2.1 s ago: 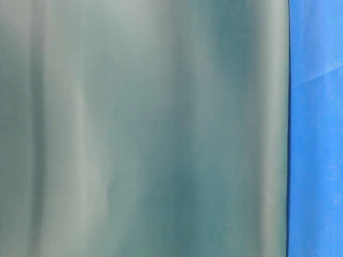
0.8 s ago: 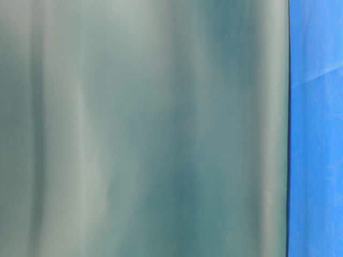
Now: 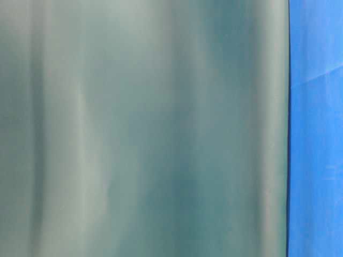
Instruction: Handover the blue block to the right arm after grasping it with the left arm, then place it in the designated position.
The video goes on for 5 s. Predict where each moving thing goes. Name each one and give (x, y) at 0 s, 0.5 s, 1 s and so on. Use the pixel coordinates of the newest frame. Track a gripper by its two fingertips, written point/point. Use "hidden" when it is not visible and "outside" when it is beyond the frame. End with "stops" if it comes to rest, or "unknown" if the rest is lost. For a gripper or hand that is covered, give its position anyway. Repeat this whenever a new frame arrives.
left gripper: outside (131, 234)/(137, 232) (138, 117)/(150, 115) (166, 44)/(174, 57) (210, 56)/(214, 68) (245, 72)/(246, 80) (280, 89)/(277, 93) (282, 89)/(279, 93) (315, 81)/(308, 87) (339, 73)/(338, 86) outside

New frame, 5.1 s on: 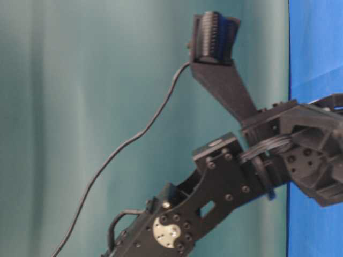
blue block: hidden hidden hidden hidden hidden (198, 118) (131, 129) (121, 136) (129, 140) (133, 156) (137, 171)
left gripper: outside outside outside outside outside (223, 108)/(222, 121) (151, 118)/(159, 127) (140, 125)/(149, 132) (149, 129)/(156, 136) (148, 142)/(157, 146) (147, 155)/(157, 156)

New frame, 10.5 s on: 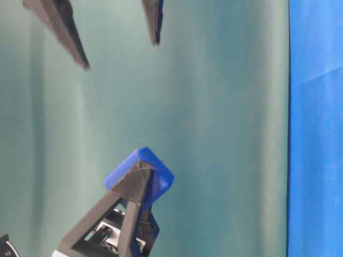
blue block: (139, 181) (139, 181) (137, 181) (135, 181) (135, 181) (132, 163) (128, 133) (120, 89) (120, 67) (123, 59) (126, 57)
left gripper: (146, 163)/(158, 163) (147, 164)/(158, 163) (147, 164)/(157, 164) (147, 164)/(156, 164) (147, 164)/(158, 164) (144, 171)/(158, 166) (144, 178)/(159, 169) (146, 184)/(160, 173) (147, 187)/(160, 175) stops
right gripper: (88, 69)/(156, 45) (93, 159)/(162, 137) (104, 193)/(167, 171) (117, 212)/(171, 190) (117, 212)/(171, 190) (117, 193)/(169, 170) (115, 163)/(163, 141) (108, 119)/(151, 97) (115, 96)/(138, 79) (127, 87)/(127, 76) (132, 85)/(130, 75)

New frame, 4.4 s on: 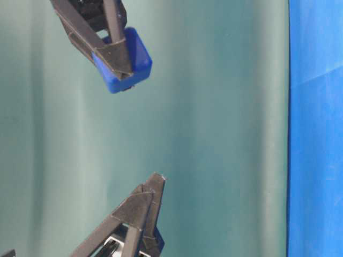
blue block: (122, 60) (125, 57) (129, 56) (132, 55) (160, 33) (168, 25) (196, 30) (279, 50) (342, 79) hidden hidden
right gripper: (126, 88)/(126, 77) (131, 85)/(129, 75) (135, 83)/(133, 74) (138, 81)/(137, 72) (165, 59)/(172, 46) (172, 51)/(181, 37) (197, 57)/(212, 44) (278, 80)/(303, 65) (342, 99)/(342, 80) outside outside

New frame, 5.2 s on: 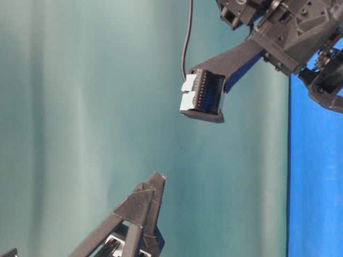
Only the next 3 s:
left gripper: (148, 185)/(160, 174) (147, 185)/(160, 174) (147, 185)/(160, 174) (146, 184)/(159, 174) (142, 185)/(155, 175) (137, 186)/(152, 176) (133, 187)/(148, 176)
right gripper: outside outside outside (143, 52)/(139, 39) (142, 49)/(137, 33) (141, 46)/(136, 28) (140, 43)/(135, 24)

